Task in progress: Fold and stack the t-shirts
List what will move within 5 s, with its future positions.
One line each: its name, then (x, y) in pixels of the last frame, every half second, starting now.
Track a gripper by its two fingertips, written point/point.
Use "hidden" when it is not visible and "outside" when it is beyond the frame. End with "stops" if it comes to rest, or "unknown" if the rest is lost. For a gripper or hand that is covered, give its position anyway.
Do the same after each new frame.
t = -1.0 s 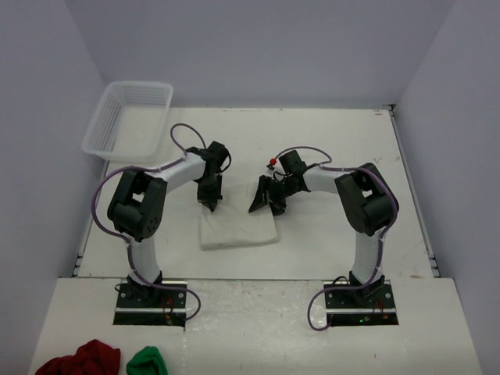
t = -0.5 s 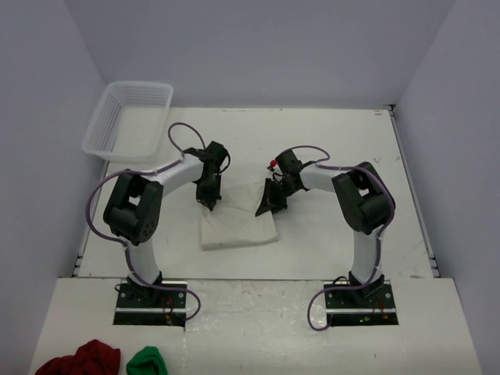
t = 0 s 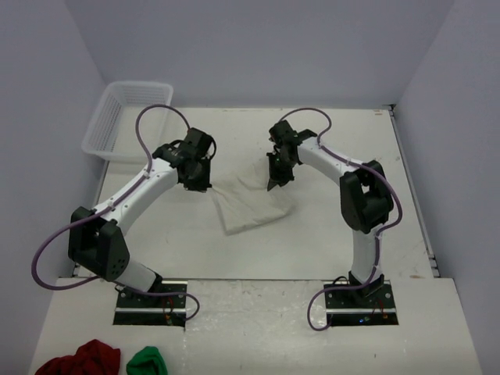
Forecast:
folded white t-shirt: (252, 197) (262, 181) (296, 145) (321, 139) (339, 135) (353, 132) (357, 132) (361, 131) stops
robot's left gripper: (205, 191)/(205, 191) (208, 201)/(208, 201) (208, 211)/(208, 211) (207, 218)/(207, 218) (209, 225)/(209, 225) (212, 226)/(212, 226) (212, 226)/(212, 226) (212, 226)/(212, 226) (212, 226)/(212, 226) (211, 221)/(211, 221) (217, 189)/(219, 189)
robot's right gripper: (270, 189)/(271, 190) (283, 174)/(283, 174) (315, 138)/(315, 138) (340, 140)/(340, 139) (365, 129)/(365, 129) (372, 127)/(372, 127) (377, 125)/(377, 125) (379, 129)/(379, 129) (372, 130)/(393, 126) (365, 129)/(389, 128) (302, 121)/(302, 121)

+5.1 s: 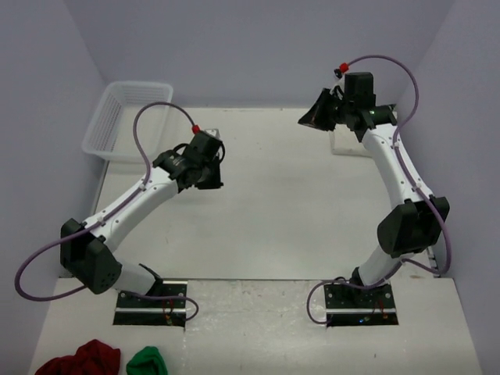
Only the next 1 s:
robot's right gripper: (299, 122)/(299, 122) (297, 168)/(297, 168) (285, 172)/(308, 175)

